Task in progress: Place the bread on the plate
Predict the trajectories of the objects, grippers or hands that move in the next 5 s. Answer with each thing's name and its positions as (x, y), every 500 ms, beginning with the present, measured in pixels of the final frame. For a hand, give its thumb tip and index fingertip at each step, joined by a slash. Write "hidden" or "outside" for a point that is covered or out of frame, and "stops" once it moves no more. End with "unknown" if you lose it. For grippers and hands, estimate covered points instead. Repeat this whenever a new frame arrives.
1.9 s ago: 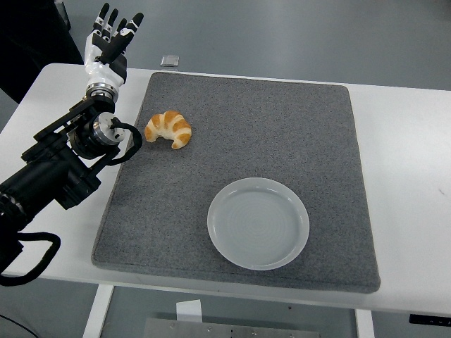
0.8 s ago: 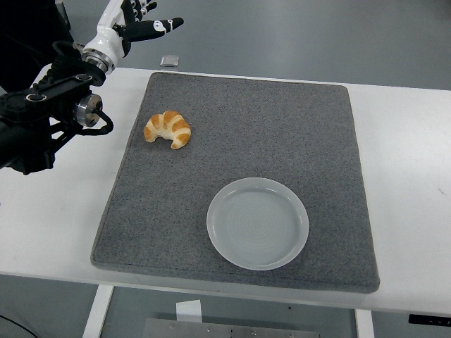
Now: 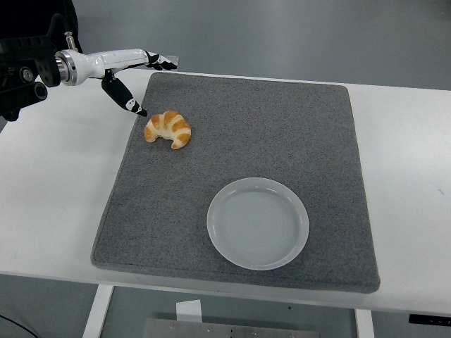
golden croissant: (168, 129) (168, 129) (168, 129) (168, 129) (168, 129) (169, 128) (169, 124) (180, 84) (200, 33) (251, 31) (303, 73)
black and white robot hand: (145, 114)/(175, 68) (146, 128)/(172, 85) (164, 139)/(189, 97) (168, 144)/(192, 105) (171, 144)/(192, 114) (172, 143)/(191, 122) (173, 137)/(190, 118) (183, 97)/(202, 78) (203, 49)/(226, 27) (250, 49)/(280, 28) (298, 93)/(336, 76)

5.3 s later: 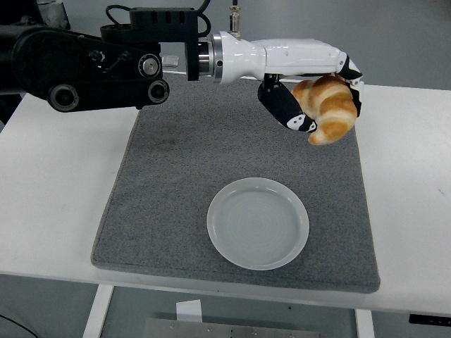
golden croissant: (321, 109) (299, 160) (279, 179) (262, 198) (257, 212) (256, 218) (255, 218) (255, 218) (263, 217) stops
black and white robot hand: (314, 127)/(358, 115) (290, 175)/(330, 172) (270, 192)/(306, 190) (254, 207)/(286, 208) (250, 221)/(281, 222) (249, 226)/(279, 228) (249, 227)/(278, 228) (249, 226)/(278, 227) (254, 229)/(300, 222) (263, 220)/(320, 204) (294, 179)/(349, 134)

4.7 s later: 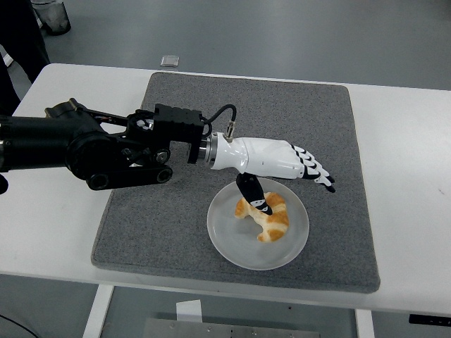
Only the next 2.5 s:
black and white robot hand: (271, 213)/(333, 191) (314, 146)/(362, 81) (262, 61)/(263, 29) (205, 14)/(178, 3) (150, 14)/(124, 9) (129, 13)/(105, 13)

